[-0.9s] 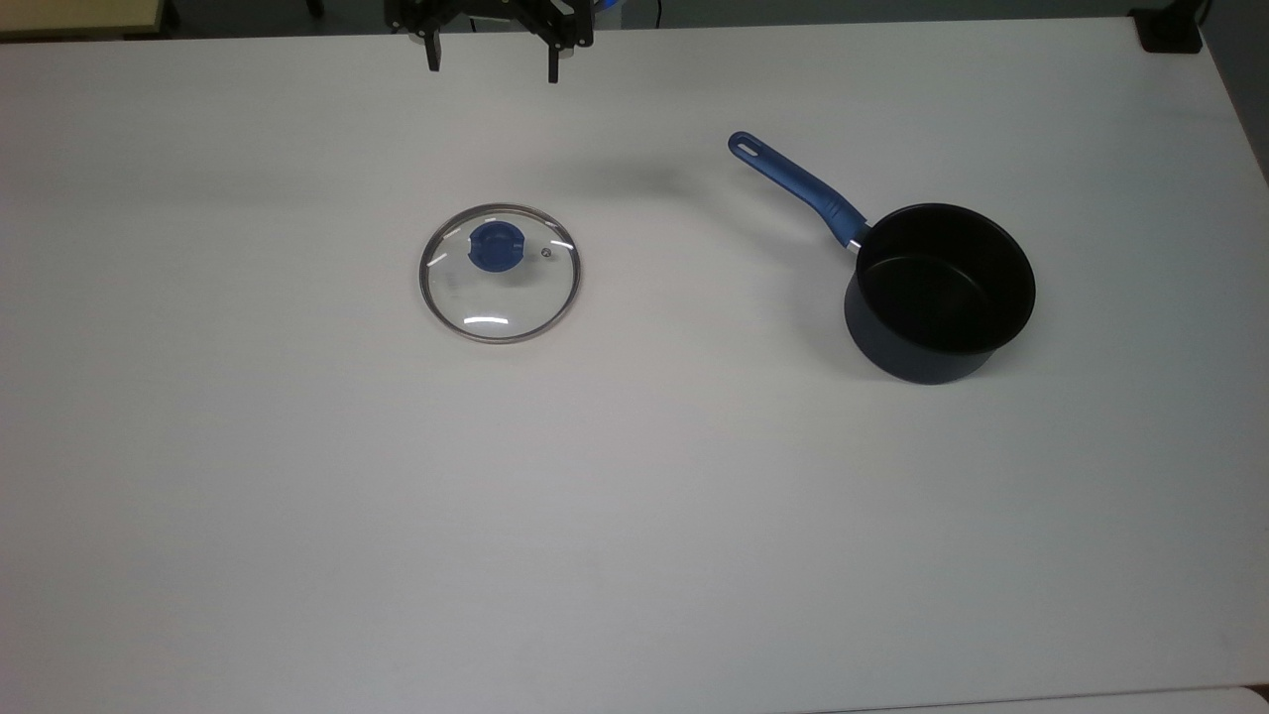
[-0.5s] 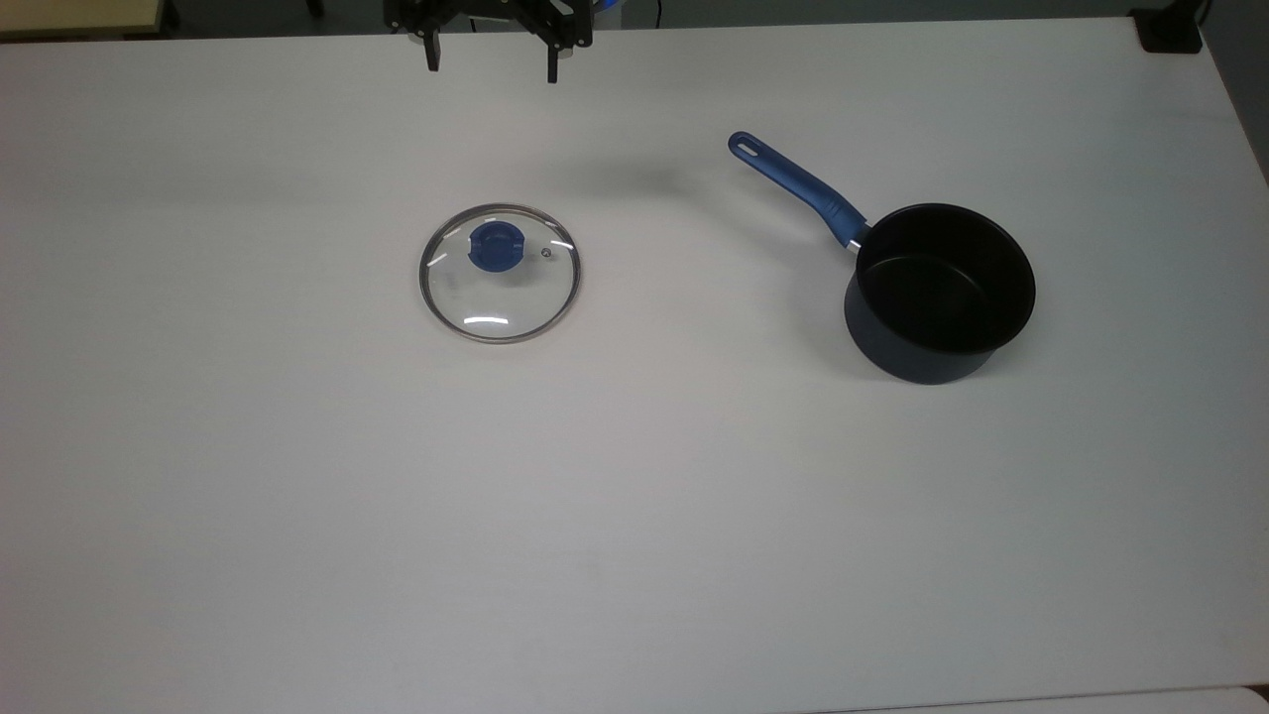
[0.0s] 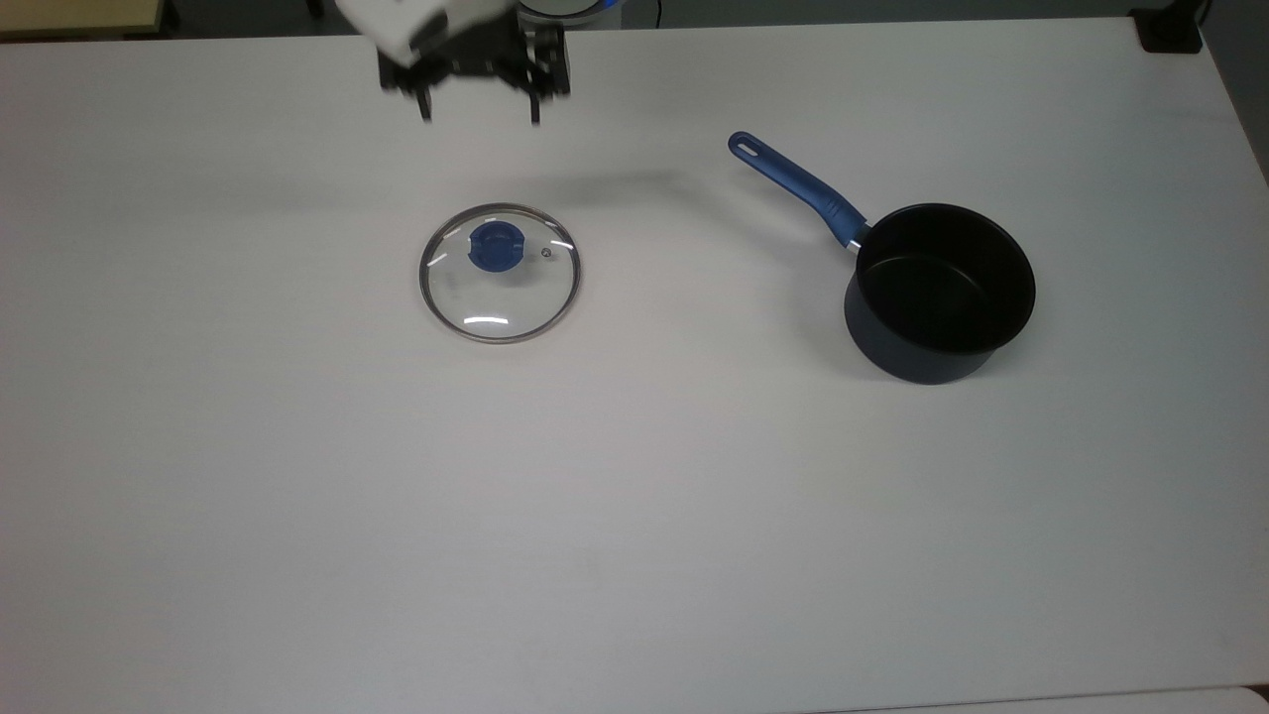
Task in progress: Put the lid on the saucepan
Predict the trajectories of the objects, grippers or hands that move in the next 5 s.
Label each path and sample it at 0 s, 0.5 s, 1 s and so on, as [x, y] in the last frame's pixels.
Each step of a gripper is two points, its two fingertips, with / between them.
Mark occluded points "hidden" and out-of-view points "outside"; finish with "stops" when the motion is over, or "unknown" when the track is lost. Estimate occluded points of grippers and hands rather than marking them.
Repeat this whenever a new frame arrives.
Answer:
glass lid with blue knob: [500, 272] [500, 272] [504, 275] [509, 278] [507, 277] [536, 272] [687, 267] [899, 247] [948, 248] [941, 261] [938, 266]
gripper: [426, 119]/[535, 123] [459, 228]/[549, 228] [470, 259]/[546, 257] [474, 269]/[539, 263] [475, 273]/[537, 269] [505, 266]/[569, 263] [657, 253]/[726, 250] [873, 230]/[941, 224] [924, 235]/[991, 228] [921, 247]/[988, 240] [926, 244]/[997, 242]

